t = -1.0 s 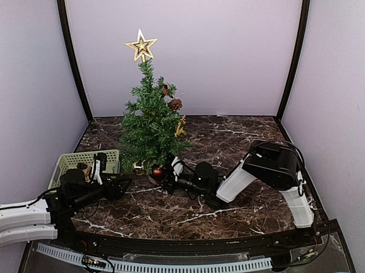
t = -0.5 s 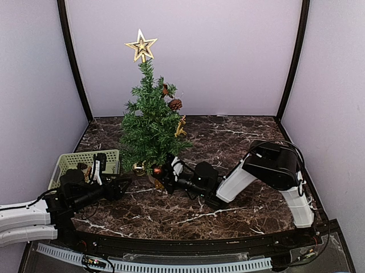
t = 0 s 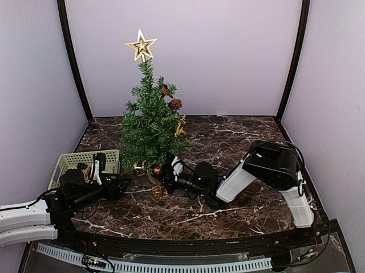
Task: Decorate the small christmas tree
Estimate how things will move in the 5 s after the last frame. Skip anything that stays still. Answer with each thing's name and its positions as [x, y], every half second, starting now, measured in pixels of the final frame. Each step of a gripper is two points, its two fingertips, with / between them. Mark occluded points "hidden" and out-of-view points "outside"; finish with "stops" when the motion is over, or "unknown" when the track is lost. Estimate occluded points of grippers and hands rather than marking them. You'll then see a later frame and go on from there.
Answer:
dark red ball ornament: [159, 172] [159, 172] [160, 171] [166, 172] [171, 173] [169, 176] stops
robot's left gripper: [119, 175]/[130, 179] [119, 175]/[130, 179] [118, 175]/[130, 179] [118, 175]/[130, 179] [118, 175]/[129, 179] [117, 172]/[129, 175] [116, 168]/[128, 170] [100, 166]/[115, 164] [85, 150]/[100, 143] [72, 137]/[90, 134] [71, 143]/[89, 140]
robot's right gripper: [151, 172]/[153, 168] [151, 175]/[156, 166] [153, 173]/[155, 170] [151, 176]/[158, 166] [164, 182]/[172, 170] [176, 184]/[185, 174] [183, 176]/[194, 171] [208, 154]/[224, 153] [240, 136]/[256, 139] [281, 134]/[297, 139] [285, 139]/[301, 143]

